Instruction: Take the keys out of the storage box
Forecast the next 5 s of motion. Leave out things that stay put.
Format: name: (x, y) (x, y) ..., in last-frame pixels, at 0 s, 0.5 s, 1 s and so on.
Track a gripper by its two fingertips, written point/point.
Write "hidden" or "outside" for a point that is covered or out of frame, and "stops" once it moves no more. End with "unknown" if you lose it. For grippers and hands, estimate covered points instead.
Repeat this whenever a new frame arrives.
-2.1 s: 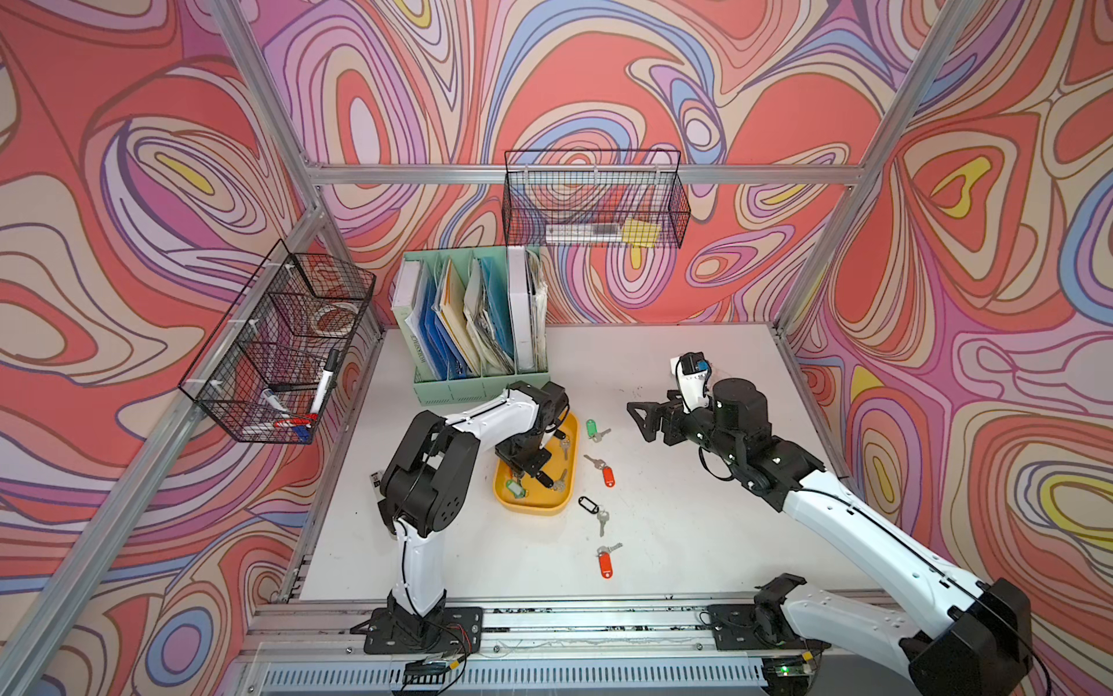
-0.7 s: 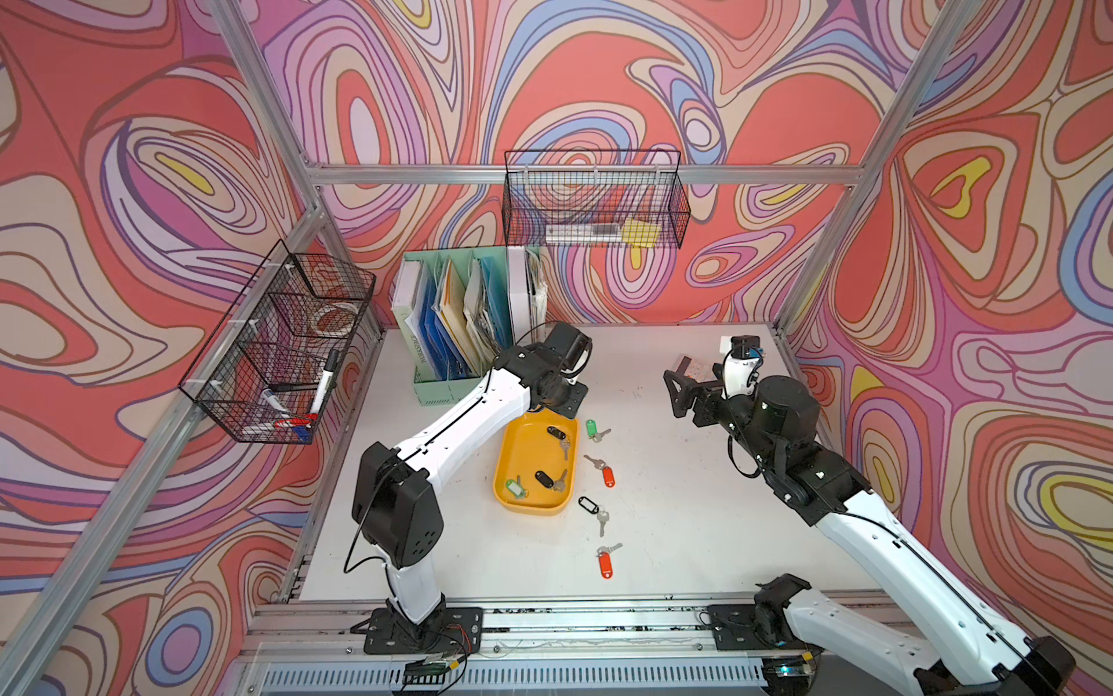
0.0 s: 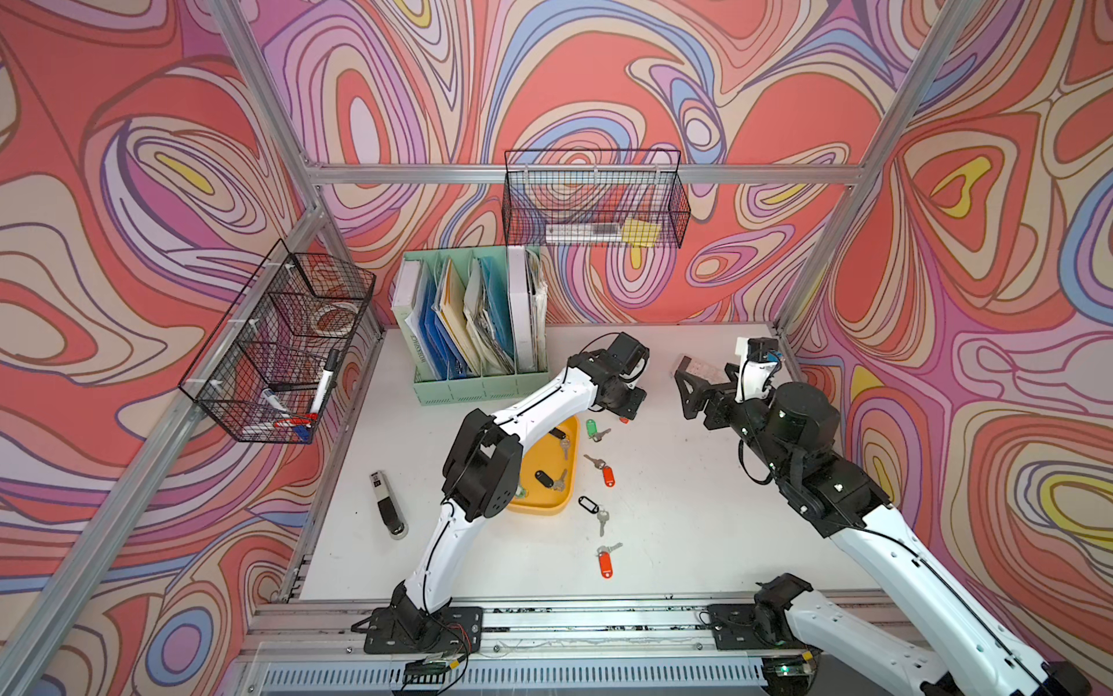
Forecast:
left gripper: (624, 416)/(630, 414) (633, 419)/(638, 418) (623, 416)/(634, 412) (588, 409)/(598, 404) (532, 438)/(537, 428) (509, 450)/(519, 445) (501, 458)/(512, 455) (499, 469)/(509, 466) (497, 480)/(506, 477) (499, 487)/(508, 483) (501, 492)/(510, 487)
right gripper: (676, 374)/(687, 418) (676, 374)/(687, 418) (669, 375)/(682, 418) (661, 378)/(675, 421) (651, 380)/(669, 421) (647, 381)/(666, 423) (639, 384)/(658, 423) (601, 399)/(616, 426) (562, 414)/(574, 428) (550, 438)/(563, 441) (539, 458)/(554, 451)

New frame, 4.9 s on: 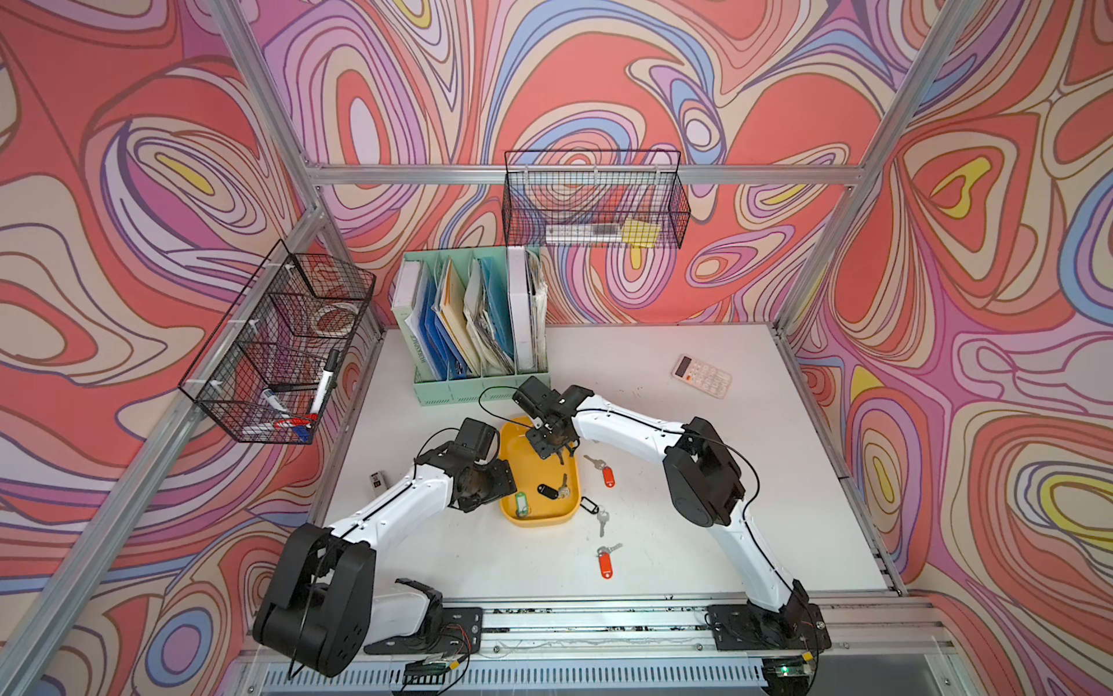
right gripper: (541, 458)/(555, 451) (534, 459)/(550, 452) (529, 458)/(545, 452) (531, 455)/(544, 451) (537, 458)/(550, 453) (539, 461)/(550, 456) (544, 461)/(555, 456) (550, 461)/(555, 458) (550, 461)/(555, 458) (585, 447)/(590, 447) (621, 433)/(626, 435)

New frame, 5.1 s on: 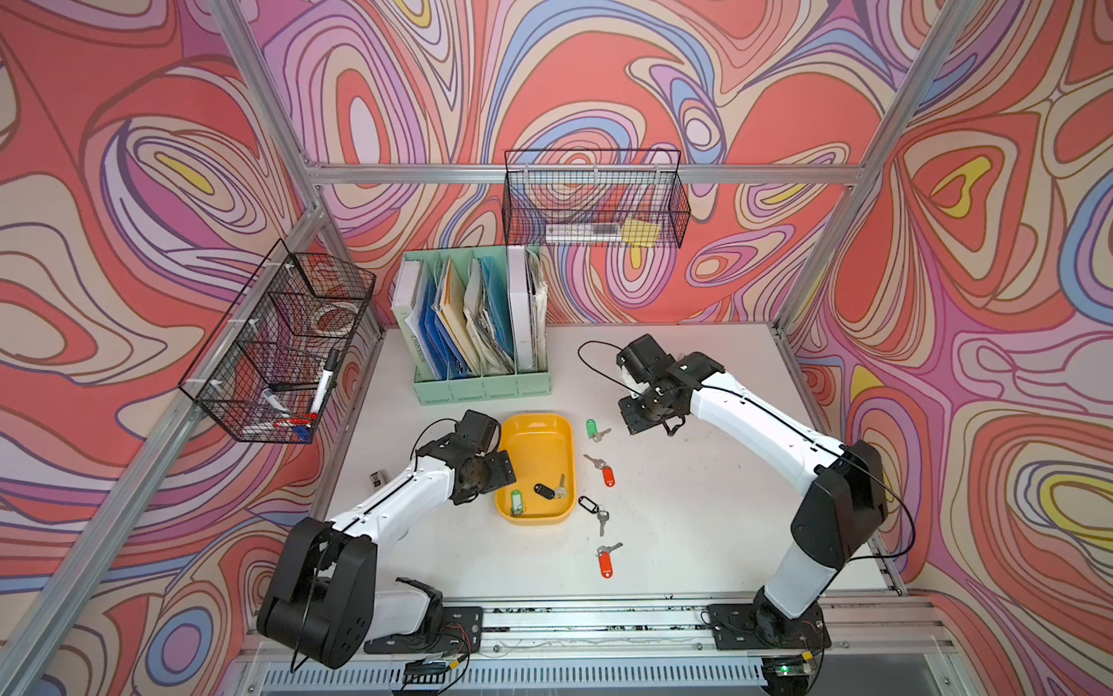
key with black tag: (550, 489) (550, 489) (550, 489) (551, 489) (552, 489) (550, 490) (544, 480) (534, 456) (525, 451) stops
key with pale green tag: (517, 501) (517, 501) (517, 501) (518, 500) (519, 500) (517, 501) (515, 488) (515, 461) (506, 457) (504, 451) hidden
left gripper: (504, 485)/(513, 475) (506, 480)/(515, 470) (506, 477)/(515, 466) (504, 472)/(513, 464) (502, 466)/(511, 461) (498, 463)/(507, 460) (495, 463)/(504, 462) (493, 467)/(502, 465) (489, 469)/(499, 466) (495, 465)/(505, 460) (512, 454)/(525, 449)
right gripper: (628, 430)/(633, 433) (645, 461)/(650, 461) (638, 458)/(649, 459) (641, 435)/(651, 449) (643, 412)/(654, 438) (644, 397)/(655, 432) (639, 399)/(652, 432) (636, 400)/(648, 432) (624, 405)/(638, 432) (613, 412)/(630, 433) (616, 409)/(633, 433)

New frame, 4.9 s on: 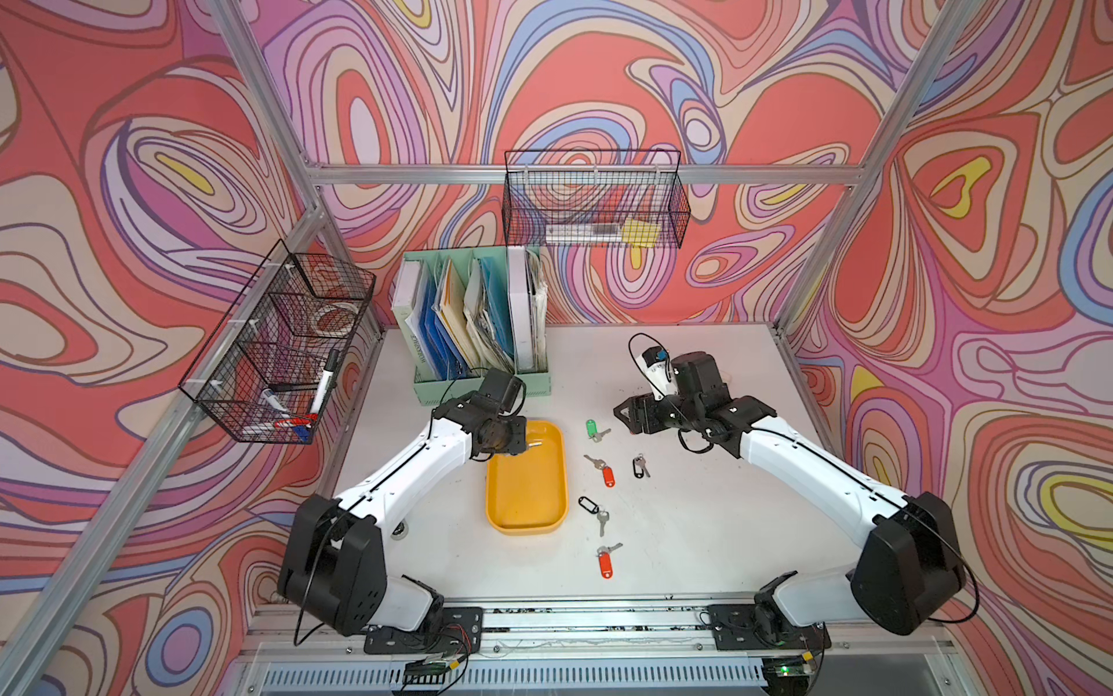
key with black tag: (523, 445) (523, 445) hidden hidden hidden hidden hidden (590, 456) (647, 489) hidden (647, 498)
left gripper: (511, 454)/(523, 449) (517, 452)/(530, 449) (514, 454)/(526, 449) (512, 454)/(523, 449) (512, 451)/(519, 449) (517, 450)/(524, 448) (535, 448)/(540, 444) (578, 461)/(583, 456) (642, 489)/(647, 484) (645, 505)/(650, 499) (642, 505)/(654, 496)
right gripper: (614, 411)/(631, 433) (624, 404)/(640, 433) (627, 401)/(642, 433) (627, 401)/(642, 432) (628, 400)/(642, 431) (629, 397)/(642, 429) (635, 388)/(648, 422) (653, 371)/(665, 410) (696, 353)/(697, 398) (710, 348)/(708, 395) (706, 348)/(704, 393)

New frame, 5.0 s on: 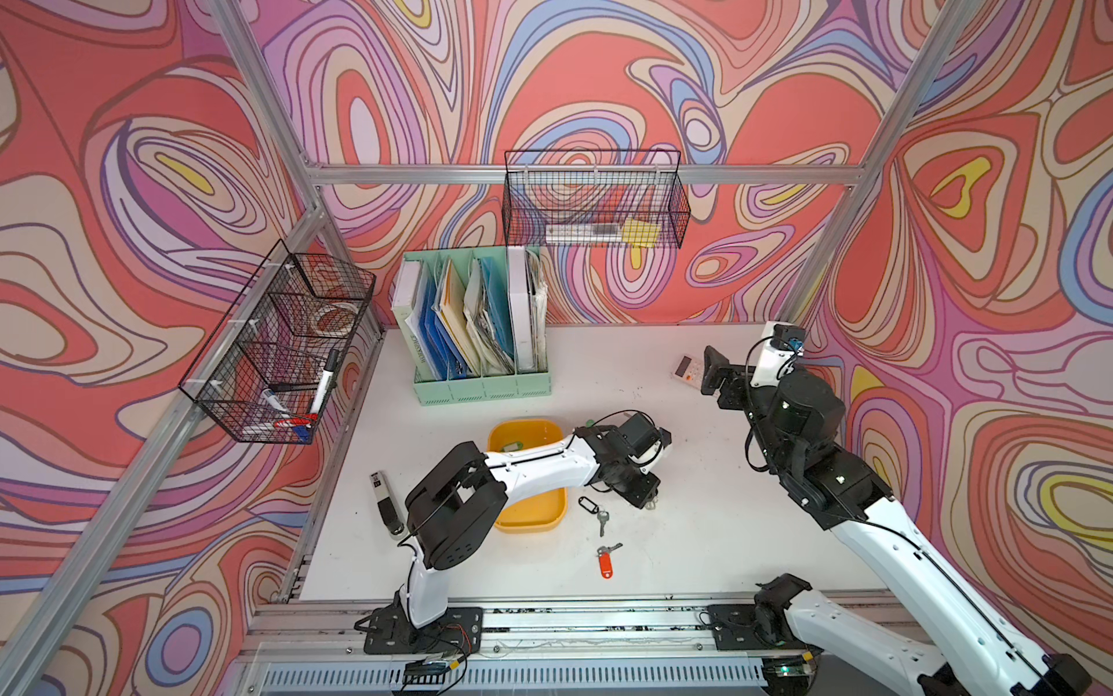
left gripper: (642, 505)/(654, 496) (622, 482)/(635, 469) (559, 454)/(566, 438) (507, 460)/(512, 447) (487, 482)/(499, 475) stops
right gripper: (706, 348)/(704, 393) (686, 353)/(689, 396) (642, 368)/(660, 408) (610, 388)/(634, 419) (574, 405)/(596, 426) (528, 437)/(545, 451) (516, 449)/(529, 459) (510, 454)/(523, 464) (520, 461)/(532, 470) stops

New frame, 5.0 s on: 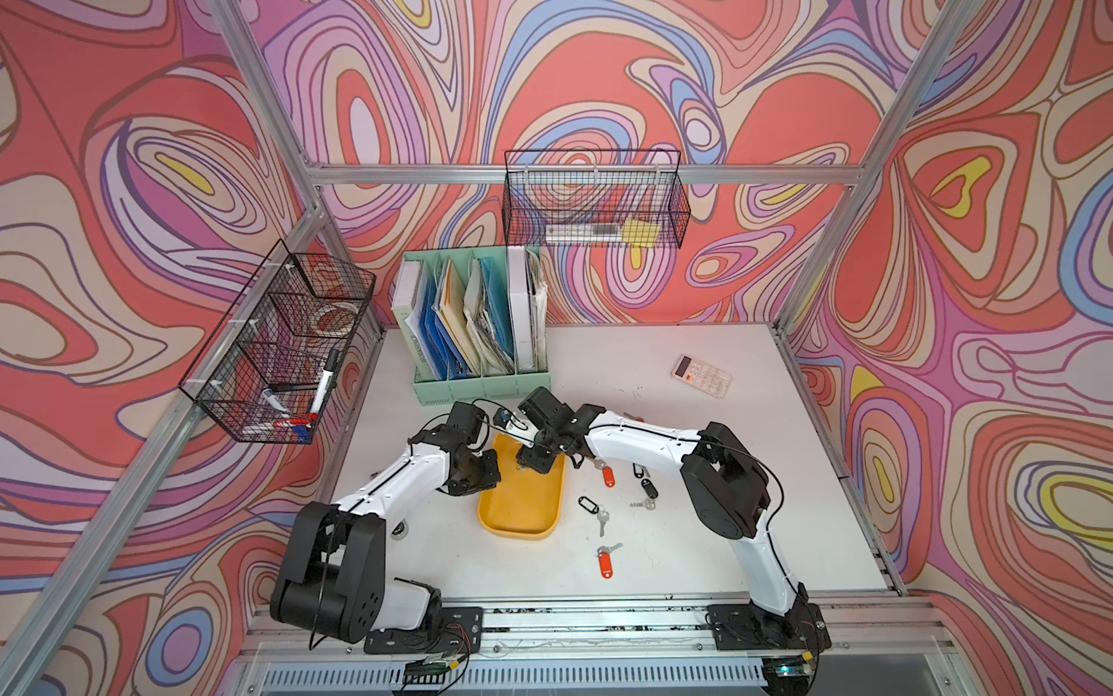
left gripper: (487, 485)/(496, 482) (487, 485)/(496, 482) (487, 485)/(496, 482) (487, 485)/(496, 482) (487, 485)/(496, 482) (486, 485)/(497, 478) (491, 477)/(502, 466) (483, 460)/(492, 435) (475, 445)/(480, 407) (473, 443)/(476, 403) (468, 437)/(470, 395)
right gripper: (520, 463)/(534, 472) (515, 466)/(529, 475) (512, 468)/(524, 477) (512, 467)/(521, 473) (514, 464)/(520, 469) (520, 452)/(526, 457) (540, 429)/(545, 435) (596, 466)/(601, 470) (650, 531)/(656, 531) (653, 539)/(660, 539) (647, 513)/(658, 513)

